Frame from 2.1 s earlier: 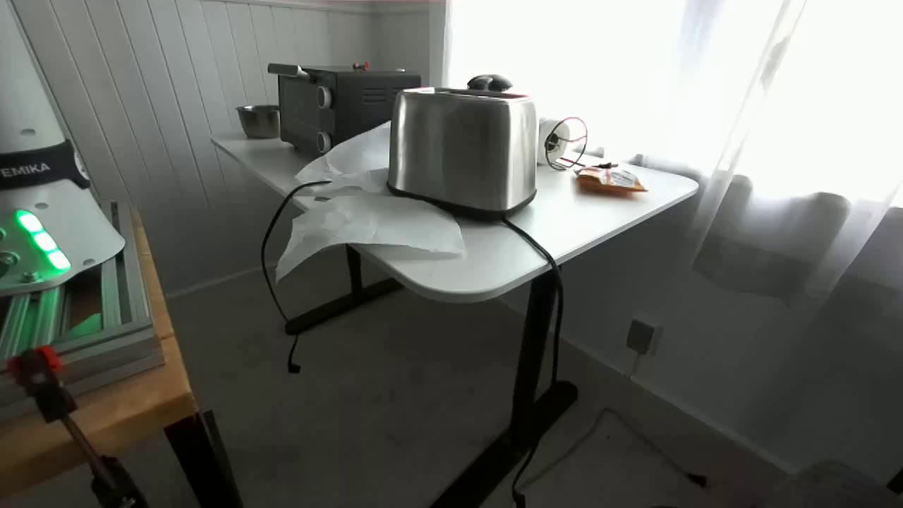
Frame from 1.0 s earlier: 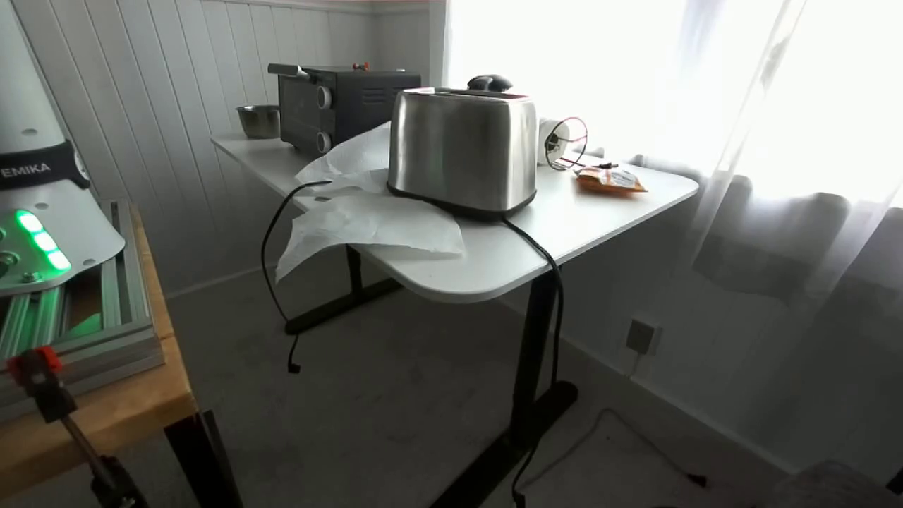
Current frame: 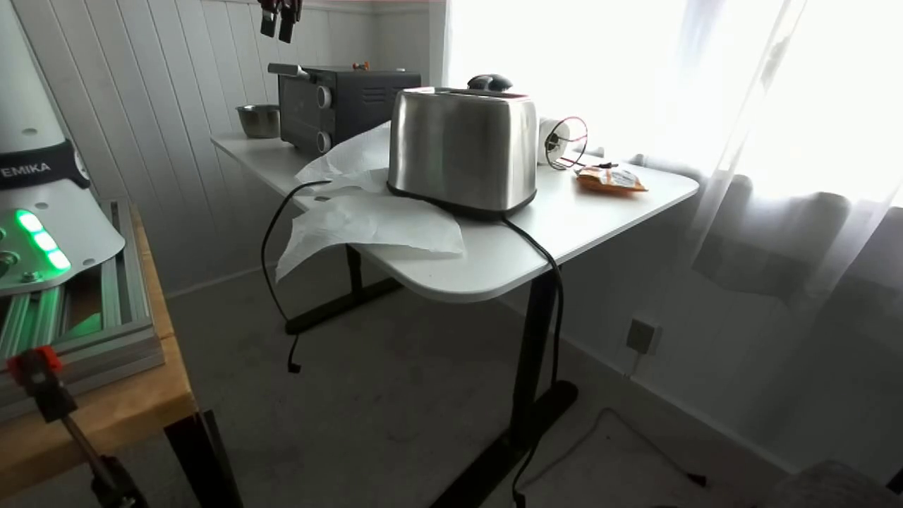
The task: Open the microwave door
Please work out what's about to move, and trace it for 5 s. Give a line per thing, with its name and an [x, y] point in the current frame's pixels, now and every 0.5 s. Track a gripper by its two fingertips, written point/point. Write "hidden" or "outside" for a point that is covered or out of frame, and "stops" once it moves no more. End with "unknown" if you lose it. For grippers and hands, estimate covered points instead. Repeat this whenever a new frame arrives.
gripper: [269, 36]/[285, 43] [275, 44]/[289, 53] [281, 51]/[292, 58] [293, 64]/[301, 67] [294, 66]/[300, 69] [277, 65]/[278, 71] [245, 59]/[244, 70] [270, 63]/[269, 70] [298, 59]/[297, 61] [303, 61]/[302, 63] [307, 68]/[306, 69]

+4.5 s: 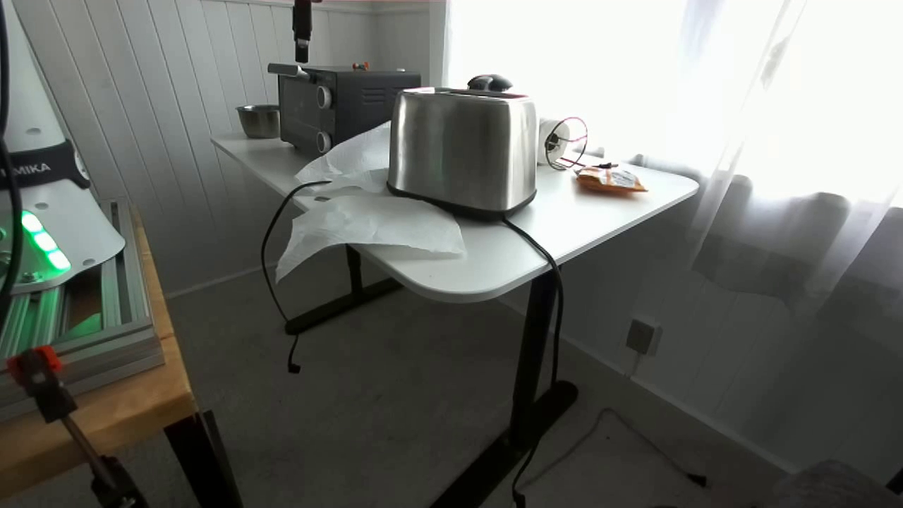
glass oven door with handle: [295, 107] [293, 107] [291, 107] [284, 109] [277, 112] stops
gripper: [303, 62]/[302, 63] [307, 68]/[306, 70] [301, 70]/[296, 73] [287, 71]/[280, 76] [272, 77]/[261, 83] [269, 81]/[256, 86] [256, 77]/[236, 81] [253, 70]/[229, 71] [260, 66]/[234, 66] [292, 68]/[271, 67] [300, 81]/[281, 80]

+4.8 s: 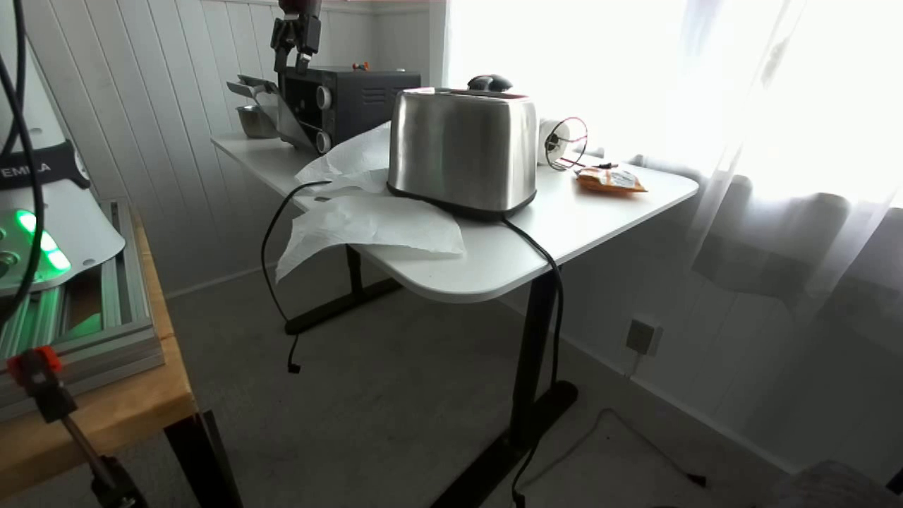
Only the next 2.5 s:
glass oven door with handle: [275, 113] [272, 116] [268, 119] [265, 127] [261, 138] [260, 144]
gripper: [300, 74]/[281, 74] [294, 85]/[273, 85] [284, 84]/[259, 86] [280, 82]/[253, 84] [291, 89]/[263, 92] [288, 53]/[260, 56]

